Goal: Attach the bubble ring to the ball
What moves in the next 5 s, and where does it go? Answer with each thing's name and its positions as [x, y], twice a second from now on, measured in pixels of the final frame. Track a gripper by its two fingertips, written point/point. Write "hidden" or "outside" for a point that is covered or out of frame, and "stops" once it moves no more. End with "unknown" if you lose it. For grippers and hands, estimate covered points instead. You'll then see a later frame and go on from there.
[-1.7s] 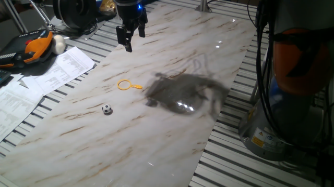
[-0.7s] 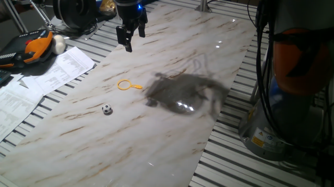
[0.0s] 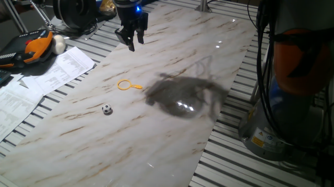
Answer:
robot gripper: [132, 51]/[141, 43] [136, 52]/[140, 45] [137, 54]/[139, 47] [134, 57]/[136, 50] [132, 58]/[134, 51] [131, 58]/[133, 50] [130, 58]/[132, 51] [129, 62]/[131, 55] [128, 70]/[130, 64] [130, 76]/[133, 70] [132, 83]/[135, 76]

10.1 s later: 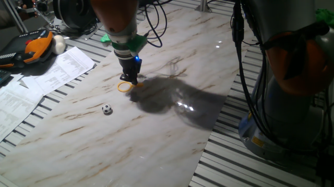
robot gripper: [134, 85]/[136, 83] [133, 84]/[135, 80] [133, 86]/[136, 81] [134, 88]/[137, 83] [134, 89]/[138, 83] [133, 89]/[137, 83] [134, 90]/[138, 84] [135, 92]/[138, 86] [135, 92]/[138, 86] [135, 90]/[137, 87] [133, 88]/[135, 85]

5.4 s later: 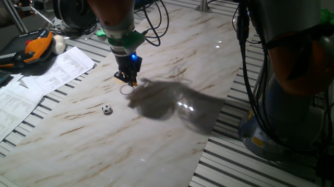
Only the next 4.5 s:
orange bubble ring: [125, 80] [125, 79] [126, 79] [122, 81] [115, 85] [106, 95] [100, 104] [101, 109] [104, 114] [107, 116]
robot gripper: [131, 86]/[134, 83] [130, 86]/[134, 83] [129, 86]/[134, 83] [125, 88]/[130, 84] [118, 91]/[123, 88] [107, 102]/[112, 99] [101, 111]/[106, 108] [101, 117]/[106, 114] [103, 121]/[108, 119] [101, 123]/[112, 120]

